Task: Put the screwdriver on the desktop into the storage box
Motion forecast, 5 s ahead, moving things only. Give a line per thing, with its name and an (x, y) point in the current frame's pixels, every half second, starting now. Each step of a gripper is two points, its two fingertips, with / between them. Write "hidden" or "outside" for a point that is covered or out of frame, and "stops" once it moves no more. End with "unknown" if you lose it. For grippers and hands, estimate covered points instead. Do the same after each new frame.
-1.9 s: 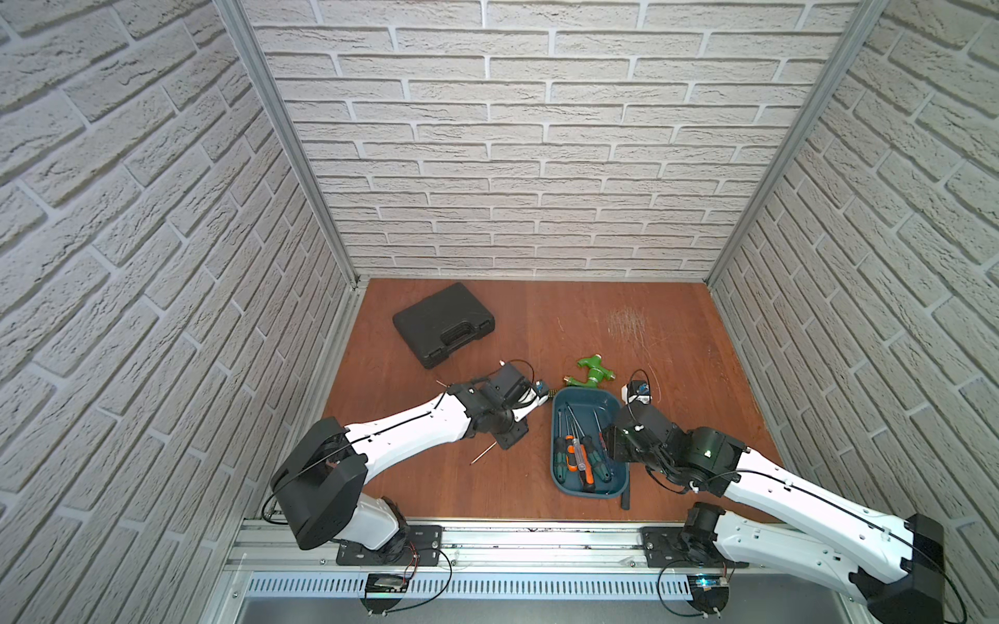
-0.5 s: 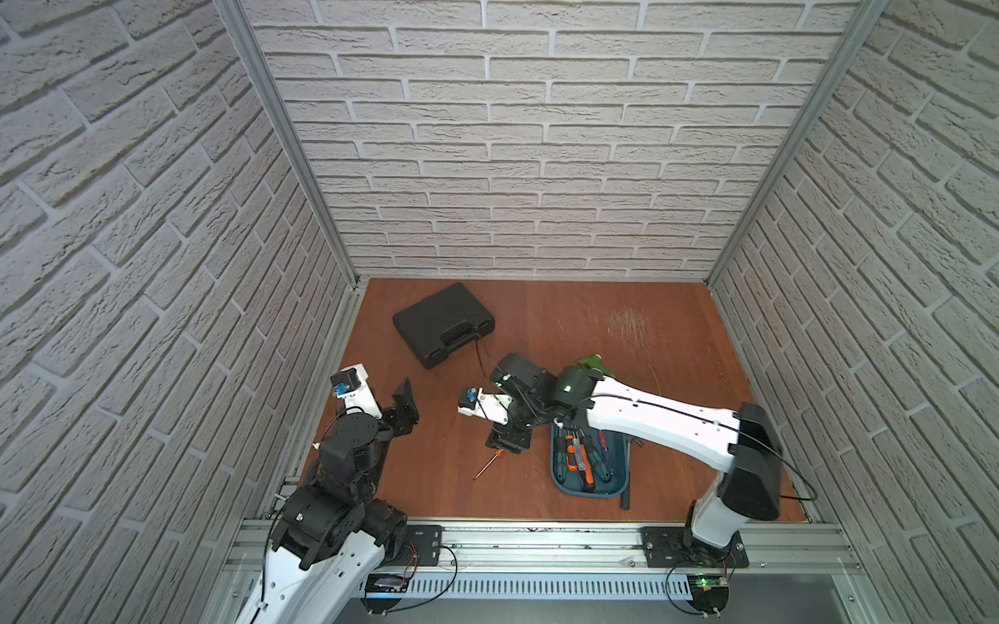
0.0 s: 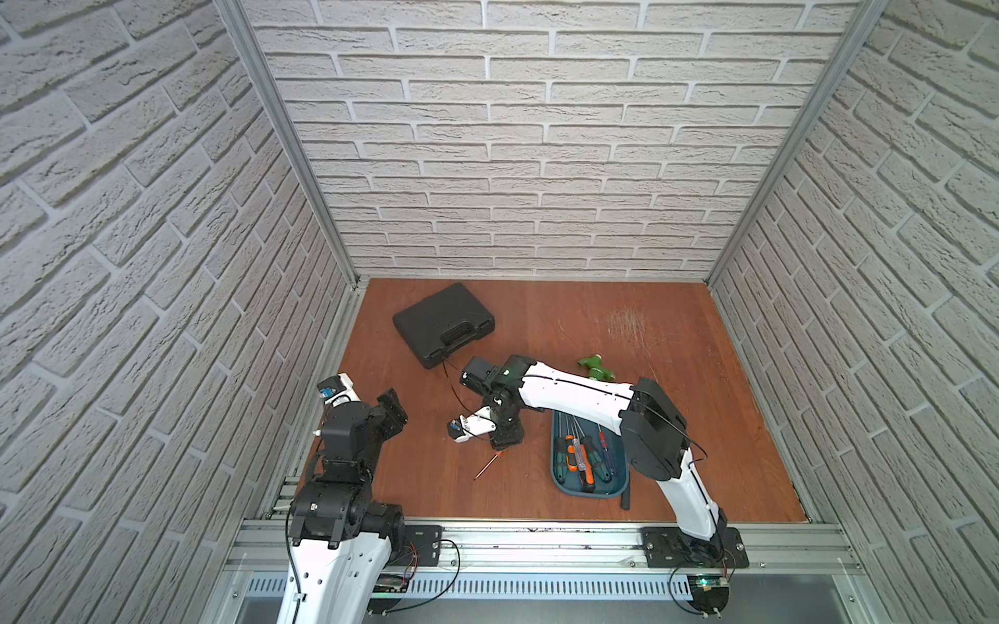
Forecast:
black-handled screwdriver: (495, 459) (494, 458) (485, 449) (485, 425) (524, 396) (524, 396) (524, 396) (524, 396) (524, 396) hidden hidden
robot's left gripper: (368, 408)/(395, 392) (374, 411)/(399, 395) (374, 410)/(397, 395) (345, 401)/(375, 382) (405, 407)/(428, 391) (424, 408)/(448, 393) (448, 405)/(472, 393) (488, 404)/(507, 390) (518, 398)/(535, 377) (535, 407)/(546, 388) (541, 401)/(547, 388)
robot's right gripper: (500, 449)/(493, 426) (507, 458)/(501, 439) (502, 451)/(499, 445) (496, 421)/(498, 413) (583, 438)/(590, 436) (582, 455)/(597, 454) (576, 439)/(605, 436) (562, 406)/(586, 393) (592, 414)/(618, 404) (603, 423)/(629, 416) (610, 426)/(635, 420)

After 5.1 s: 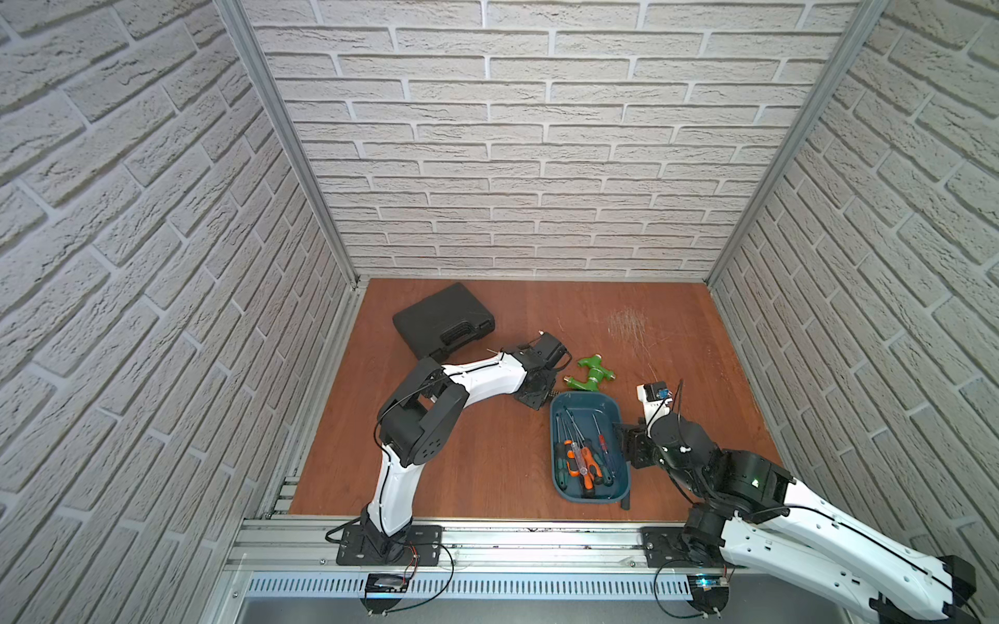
black-handled screwdriver: hidden (475, 395) (460, 408) (454, 413) (454, 413) (454, 413) (457, 413) (513, 398) hidden hidden (568, 446)
robot's left gripper: (541, 398)/(545, 389) (495, 398)/(500, 391) (458, 427)/(475, 417) (398, 391)/(422, 369) (333, 436)/(360, 409) (331, 441)/(359, 414) (332, 441)/(359, 414) (339, 437)/(366, 410) (362, 431)/(387, 408) stops
robot's right gripper: (613, 426)/(638, 422) (617, 430)/(642, 426) (575, 427)/(599, 419) (510, 433)/(536, 419) (449, 443)/(470, 426) (455, 431)/(474, 416) (462, 428)/(470, 422) (499, 417)/(509, 413) (572, 455)/(583, 454) (565, 459)/(577, 457) (569, 437)/(595, 435)

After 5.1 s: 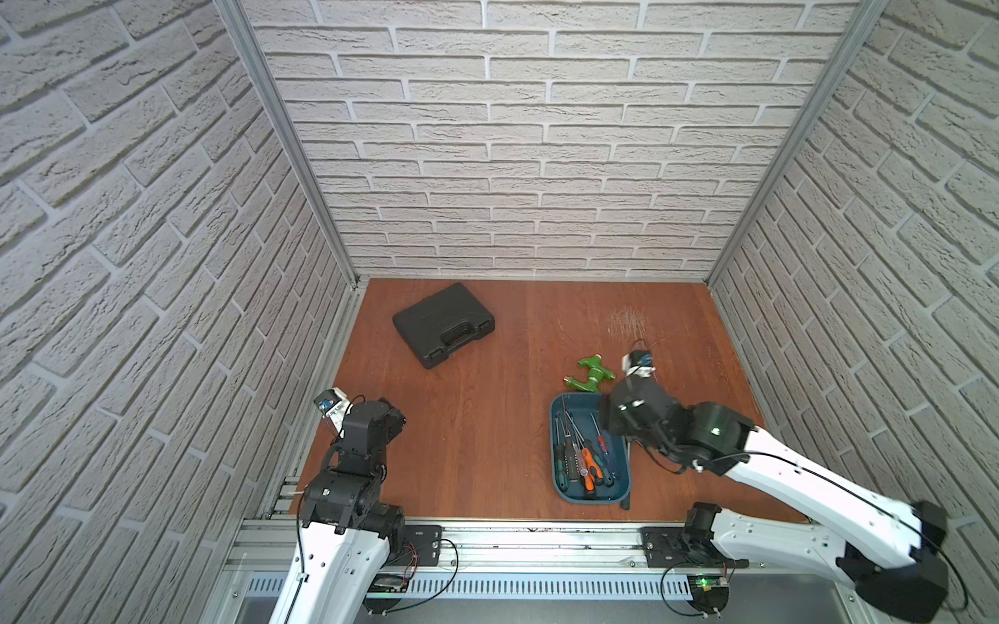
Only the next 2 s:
robot's left gripper: (358, 426)/(386, 402) (358, 383)/(399, 370) (360, 369)/(399, 366) (392, 364)/(427, 368) (382, 367)/(419, 367)
robot's right gripper: (598, 402)/(627, 404) (668, 375)/(698, 383) (639, 375)/(667, 375) (637, 365)/(671, 365) (638, 363)/(676, 364)

